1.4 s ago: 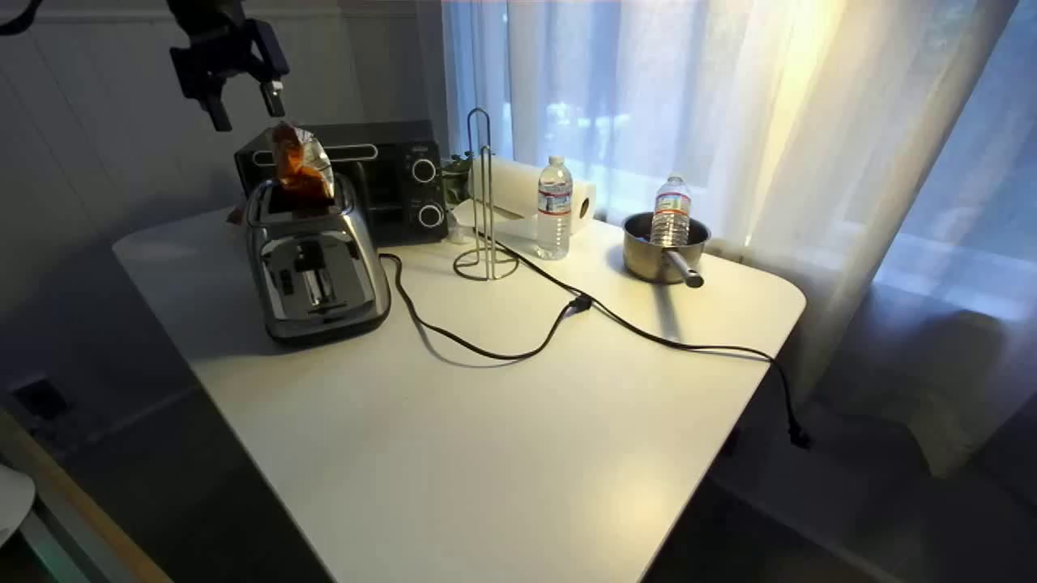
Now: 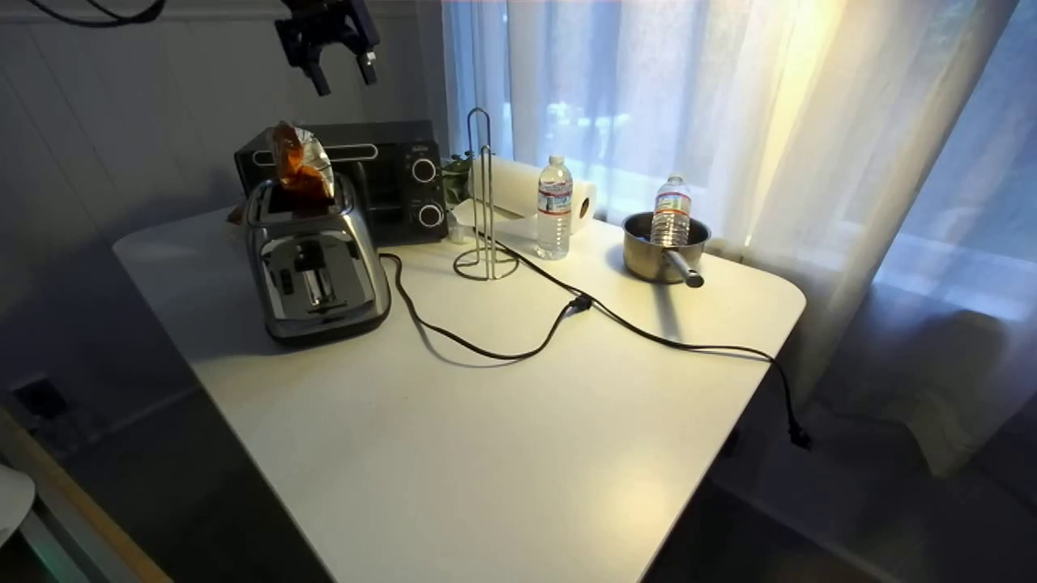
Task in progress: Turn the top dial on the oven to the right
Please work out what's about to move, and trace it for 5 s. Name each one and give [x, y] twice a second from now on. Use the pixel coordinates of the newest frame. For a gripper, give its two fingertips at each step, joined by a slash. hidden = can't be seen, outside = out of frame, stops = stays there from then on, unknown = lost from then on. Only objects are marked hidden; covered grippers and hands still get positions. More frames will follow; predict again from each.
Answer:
gripper: [371, 84]/[329, 95] [413, 119]/[371, 128] [420, 126]/[378, 135] [433, 131]/[391, 141] [417, 153]/[397, 156] [406, 158]/[405, 158] [412, 164]/[412, 164] [416, 161]/[416, 161] [424, 157]/[424, 157] stops

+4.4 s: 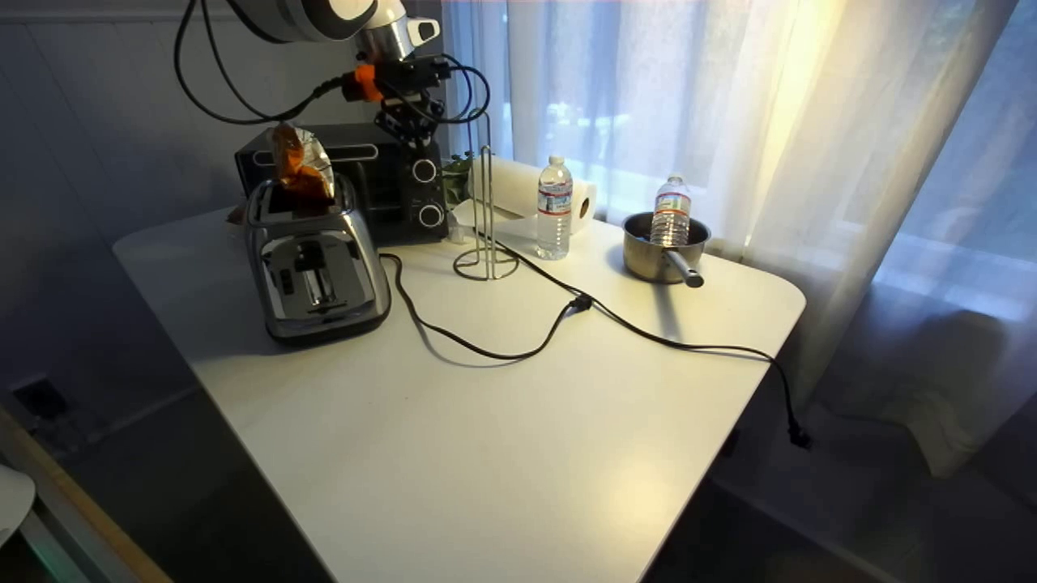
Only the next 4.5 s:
gripper: [425, 157]/[425, 157] [430, 157]/[430, 158] [432, 159]/[432, 159] [440, 171]/[440, 171] [446, 174]/[445, 175] [455, 164]/[455, 164] [450, 149]/[447, 150] [422, 122]/[407, 124] [397, 79]/[355, 81] [377, 57]/[329, 58]

